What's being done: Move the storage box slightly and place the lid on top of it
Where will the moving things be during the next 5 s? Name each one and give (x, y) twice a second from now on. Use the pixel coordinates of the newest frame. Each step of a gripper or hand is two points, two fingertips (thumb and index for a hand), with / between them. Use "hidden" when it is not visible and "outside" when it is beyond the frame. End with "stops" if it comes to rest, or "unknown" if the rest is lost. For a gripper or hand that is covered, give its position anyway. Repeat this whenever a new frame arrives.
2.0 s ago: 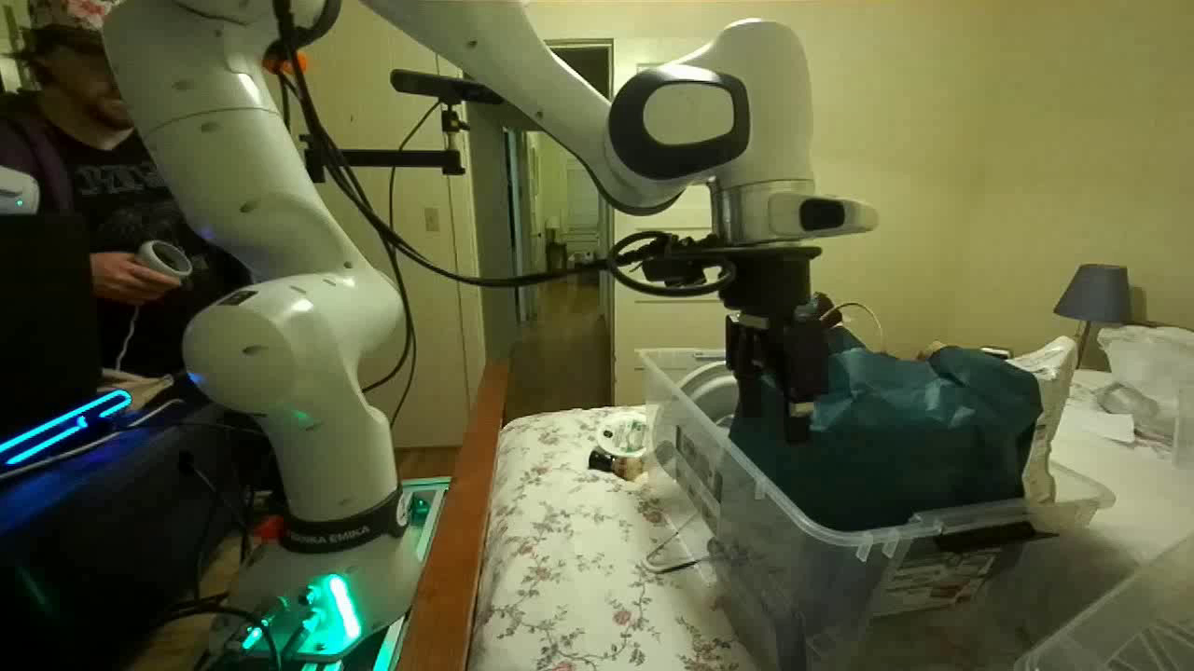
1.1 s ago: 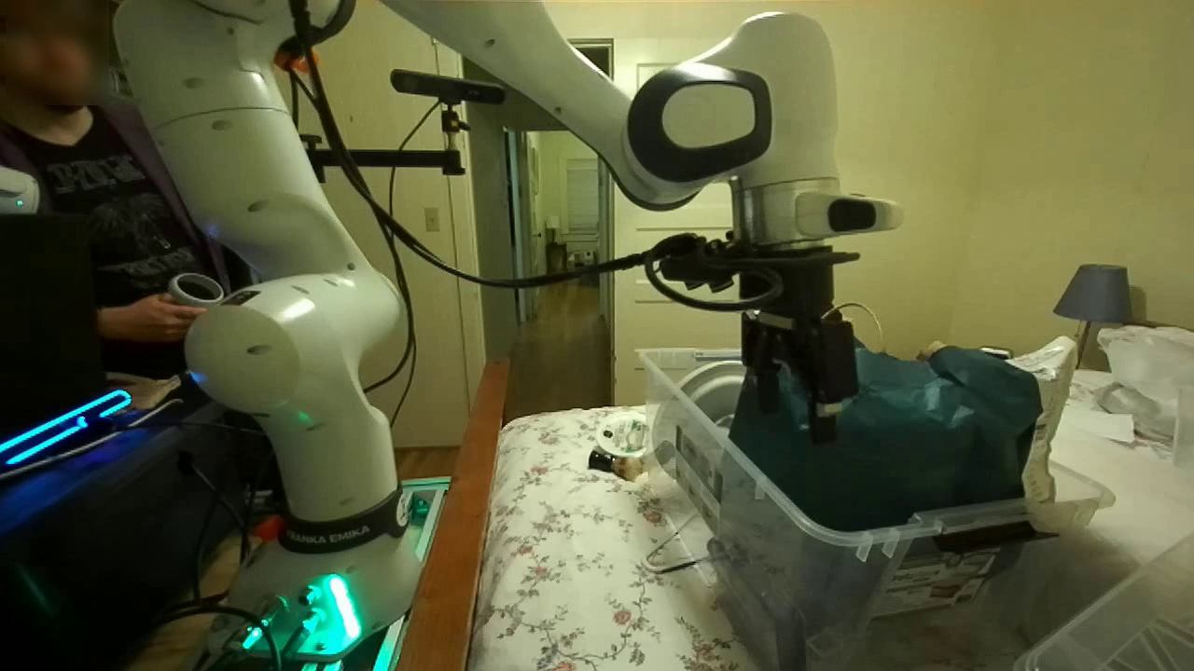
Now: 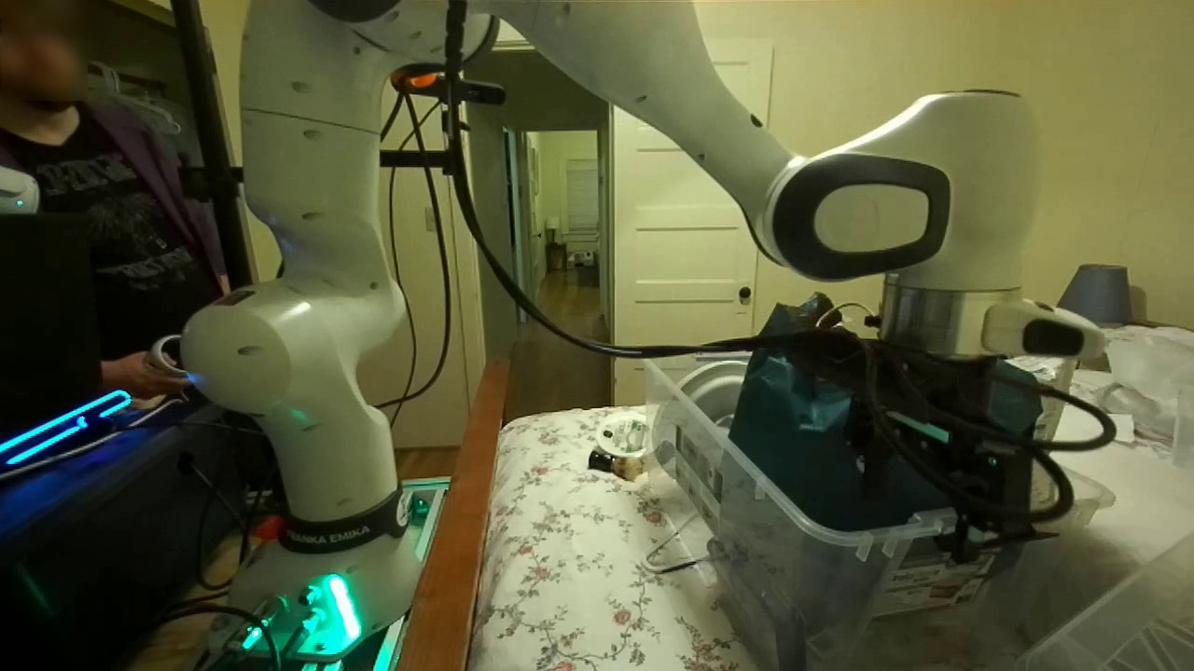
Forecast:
clear plastic storage box: (854, 522) (857, 522) (864, 516) (874, 527) (895, 539) (908, 541) stops
operator's hand: (170, 362)/(188, 380) (171, 358)/(186, 379) (157, 367)/(179, 388) outside outside outside outside outside (175, 289)/(190, 306) (145, 306)/(161, 325) (130, 318)/(148, 337)
gripper: (960, 559)/(875, 502) (904, 581)/(863, 544) (886, 544)/(877, 533) (901, 579)/(894, 565) (883, 627)/(878, 611) (874, 624)/(868, 602) (1021, 561)/(996, 481) (1034, 645)/(1056, 529) outside/(1033, 579) (934, 600)/(1018, 540) (975, 654)/(1113, 627)

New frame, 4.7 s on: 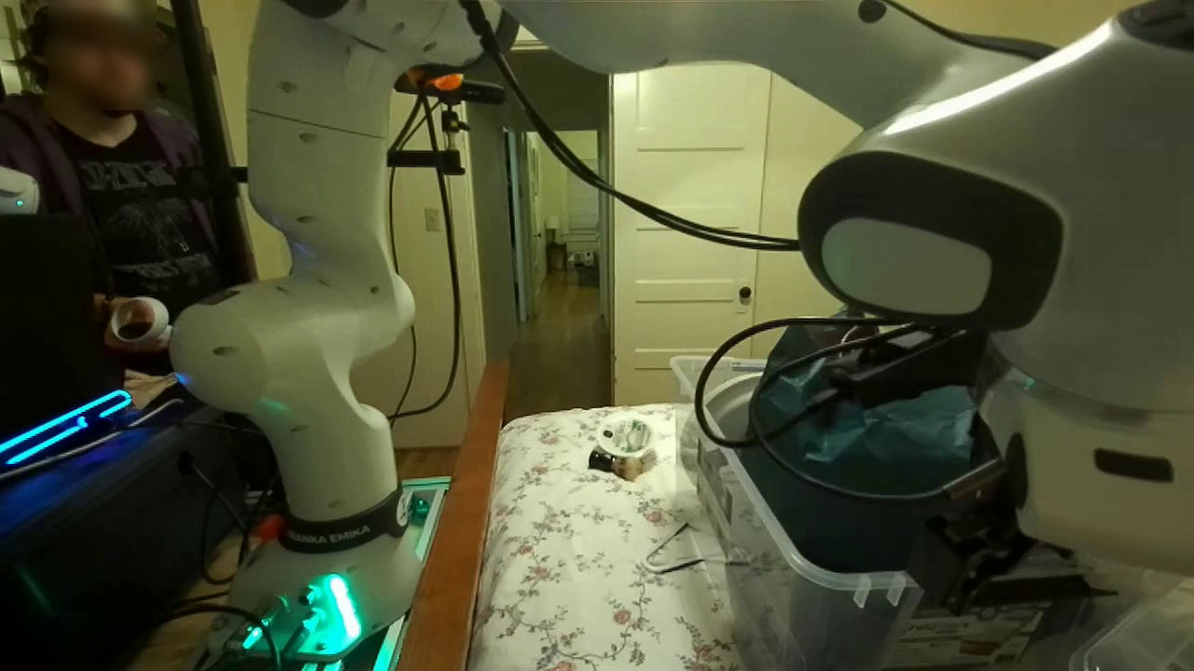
clear plastic lid: (1142, 619) hidden hidden hidden hidden (1155, 574) (1129, 414) (1056, 380) (1010, 377) (977, 389) (957, 388)
operator's hand: (131, 313)/(147, 334) (130, 321)/(149, 339) (129, 329)/(150, 344) (130, 325)/(156, 339) (136, 266)/(171, 282) (132, 195)/(167, 210) (123, 157)/(155, 172) (140, 186)/(169, 204) (162, 229)/(185, 246) (186, 279)/(202, 293) (185, 297)/(199, 311)
gripper: (946, 605)/(1045, 554) outside/(1140, 663) outside outside outside outside (1007, 282)/(1007, 282) (810, 258)/(810, 258) (718, 266)/(718, 266) (704, 289)/(704, 289) (733, 338)/(733, 338)

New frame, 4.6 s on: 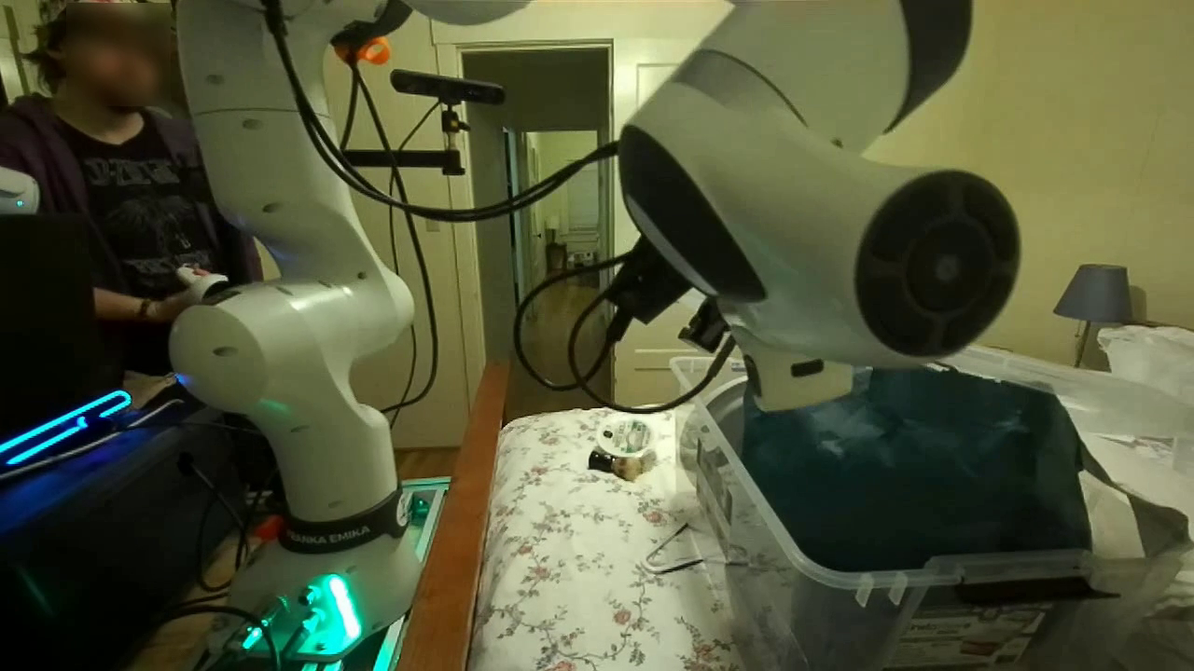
clear plastic lid: (970, 391) (954, 388) (938, 384) (923, 380) (921, 384) (918, 389) (913, 397) (909, 404) (905, 417) (911, 425) (914, 429)
operator's hand: (190, 289)/(205, 302) (184, 298)/(198, 313) (178, 308)/(190, 325) (172, 317)/(183, 335) outside outside outside (147, 335)/(157, 371) (144, 315)/(155, 352) (150, 295)/(150, 326) (151, 272)/(145, 299)
gripper: (710, 297)/(710, 297) (735, 339)/(735, 339) (726, 327)/(726, 327) (687, 336)/(687, 336) (695, 377)/(695, 377) (780, 367)/(780, 367) (894, 395)/(894, 395) (975, 424)/(975, 424) (907, 451)/(907, 451) (861, 489)/(880, 472) (885, 534)/(930, 460)

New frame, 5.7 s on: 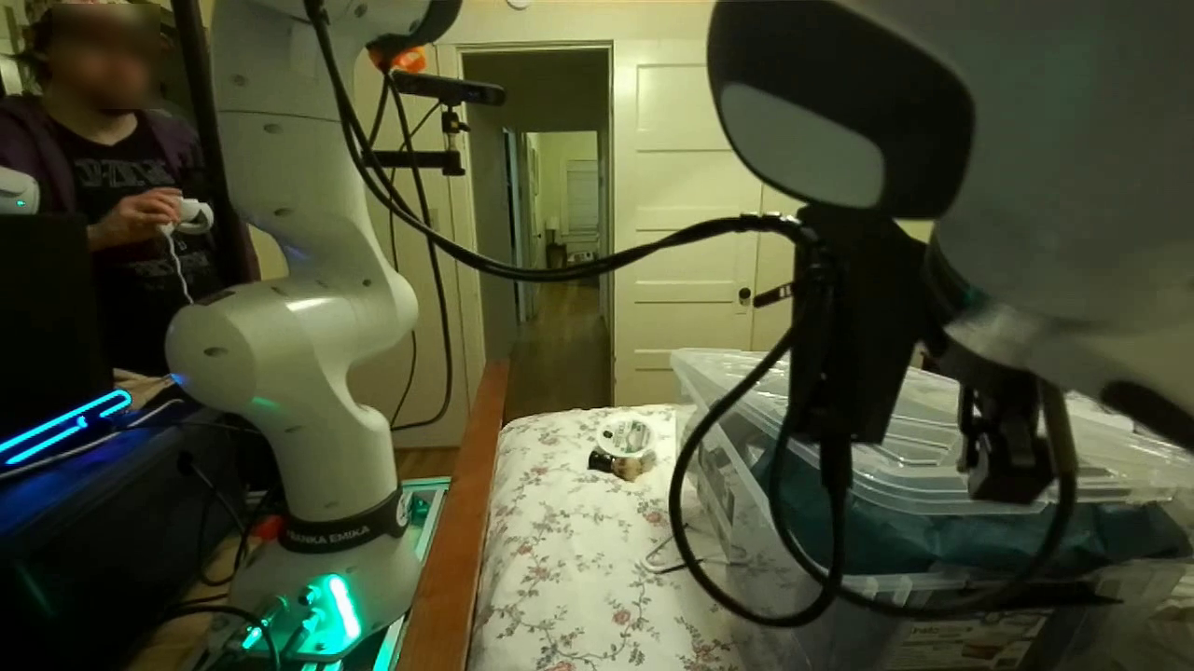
clear plastic lid: (918, 431) (918, 431) (918, 431) (918, 431) (918, 431) (918, 443) (916, 460) (913, 471) (916, 464) (921, 441) (922, 440)
operator's hand: (175, 194)/(179, 218) (182, 192)/(193, 215) (186, 213)/(197, 232) (199, 260)/(208, 282) (199, 296)/(203, 318) (184, 318)/(187, 345) (177, 331)/(182, 360) (175, 334)/(181, 362) (187, 295)/(192, 317) (180, 225)/(196, 243) (150, 224)/(174, 248)
gripper: (965, 469)/(954, 355) (872, 324)/(852, 291) (854, 280)/(854, 280) (879, 287)/(879, 286) (988, 344)/(987, 343) (1002, 470)/(1001, 470) (956, 528)/(955, 528) (939, 547)/(939, 547) (926, 535)/(926, 534) (950, 400)/(920, 382) (901, 272)/(848, 254)

